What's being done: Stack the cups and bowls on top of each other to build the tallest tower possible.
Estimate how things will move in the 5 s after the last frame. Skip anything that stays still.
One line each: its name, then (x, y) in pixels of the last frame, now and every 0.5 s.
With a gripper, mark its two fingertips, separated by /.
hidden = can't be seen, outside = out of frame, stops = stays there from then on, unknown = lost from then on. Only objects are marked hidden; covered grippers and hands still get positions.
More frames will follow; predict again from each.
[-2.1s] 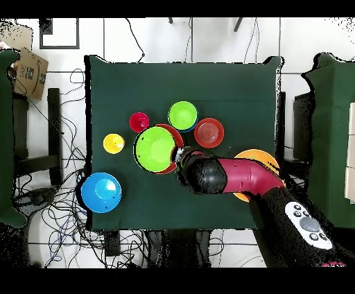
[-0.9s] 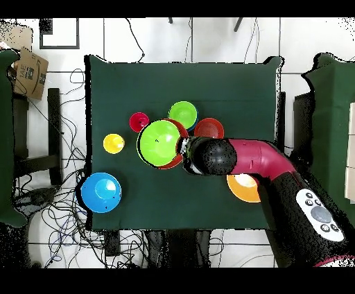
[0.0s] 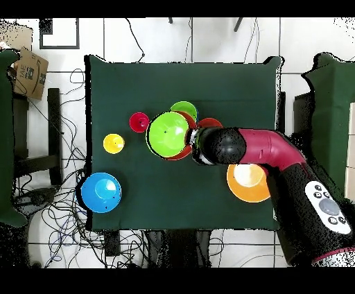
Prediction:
large green bowl: (168, 135) (173, 131) (176, 122) (174, 113) (169, 110) (170, 110) (174, 111) stops
large red bowl: (172, 136) (177, 132) (180, 124) (177, 114) (173, 112) (174, 112) (178, 113) stops
gripper: (196, 137)/(196, 137) (201, 134)/(201, 134) (204, 126)/(204, 126) (202, 116)/(202, 116) (196, 112)/(196, 112) (196, 112)/(196, 112) (199, 115)/(199, 115) (199, 120)/(199, 120) (197, 120)/(197, 120) stops

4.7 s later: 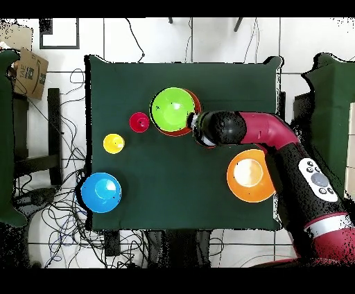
large green bowl: (173, 110) (176, 111) (179, 112) (179, 111) (179, 110) (182, 111) stops
large red bowl: (177, 112) (180, 113) (183, 115) stops
gripper: (196, 121)/(196, 121) (198, 122)/(198, 122) (202, 124)/(202, 124) (202, 124)/(202, 124) (198, 125)/(208, 128) (198, 127)/(209, 129) (199, 128)/(210, 130) (201, 128)/(211, 130) (203, 129)/(213, 131) (203, 131)/(214, 133) (202, 133)/(213, 135)

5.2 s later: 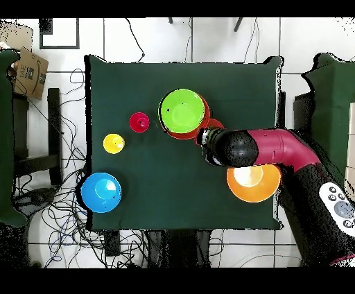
gripper: (202, 133)/(214, 135) (205, 138)/(216, 140) (204, 141)/(216, 143) (187, 137)/(201, 140) (149, 138)/(163, 140) (130, 145)/(143, 147) (143, 143)/(155, 146) (147, 146)/(158, 149) (141, 151)/(152, 153) (139, 150)/(150, 153) (139, 140)/(150, 144)

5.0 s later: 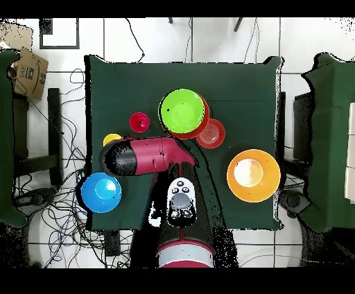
gripper: (138, 140)/(149, 144) (129, 134)/(140, 138) (125, 131)/(136, 136) (128, 129)/(139, 134) (131, 122)/(142, 128) (128, 123)/(139, 128) (127, 118)/(137, 124) (132, 112)/(142, 117) (139, 111)/(149, 117) (141, 111)/(151, 117) (139, 114)/(148, 119)

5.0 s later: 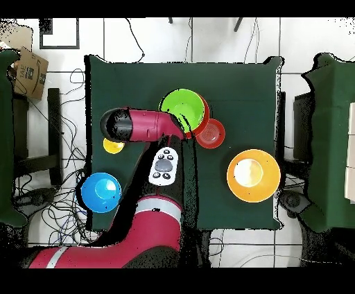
small red cup: hidden hidden hidden hidden (139, 122) (139, 122) (139, 123) (140, 129) (139, 135) (143, 135) (147, 134)
gripper: (139, 113)/(149, 119) (134, 115)/(143, 121) (129, 116)/(138, 121) (128, 114)/(137, 119) (128, 111)/(137, 117) (129, 113)/(138, 119) (129, 119)/(138, 125) (124, 127)/(133, 132) (122, 127)/(131, 132) (128, 127)/(137, 132) (133, 129)/(141, 134)

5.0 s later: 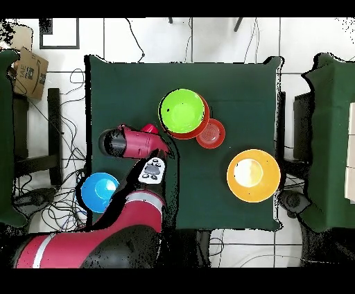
small red cup: (147, 134) (149, 131) (149, 131) (148, 131) (143, 128) (140, 126) (141, 127) hidden hidden (158, 164) (155, 162)
gripper: (133, 129)/(141, 134) (138, 132)/(139, 132) (138, 132)/(139, 132) (138, 133)/(138, 133) (131, 129)/(131, 129) (128, 127)/(128, 127) (126, 127)/(126, 127) (138, 137)/(138, 137) (150, 150)/(150, 150) (149, 159)/(149, 159) (143, 153)/(143, 153)

